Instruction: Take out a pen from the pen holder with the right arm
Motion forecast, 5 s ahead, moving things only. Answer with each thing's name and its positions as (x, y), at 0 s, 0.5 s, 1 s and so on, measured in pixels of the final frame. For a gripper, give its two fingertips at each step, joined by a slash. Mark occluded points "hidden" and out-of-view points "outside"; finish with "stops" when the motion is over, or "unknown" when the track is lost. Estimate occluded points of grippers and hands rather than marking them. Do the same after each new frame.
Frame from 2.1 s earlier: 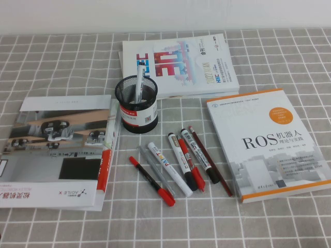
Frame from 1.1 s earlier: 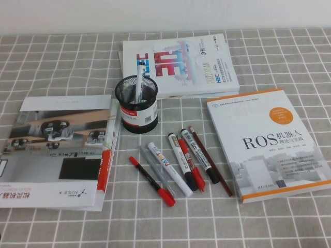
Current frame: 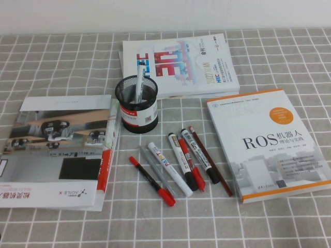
black robot gripper: outside outside (298, 154)/(299, 142) (176, 137)/(174, 124) (117, 103)/(116, 95) (124, 70)/(124, 62) (127, 68)/(127, 56) (129, 73)/(130, 56) (130, 75)/(132, 56) (130, 74)/(132, 55) (132, 71)/(133, 61)

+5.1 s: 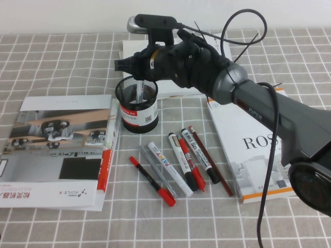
white marker with black cap: (140, 93) (141, 76) (157, 74) (170, 131) (141, 188) stops
black robot gripper: (132, 70)/(133, 63) (128, 49)/(129, 41) (138, 41)/(140, 34) (146, 100)/(151, 94) (119, 164)/(127, 160) (121, 168)/(129, 164) (118, 167)/(129, 161) (113, 165)/(127, 157) (140, 201)/(157, 193) (251, 241)/(269, 239) outside

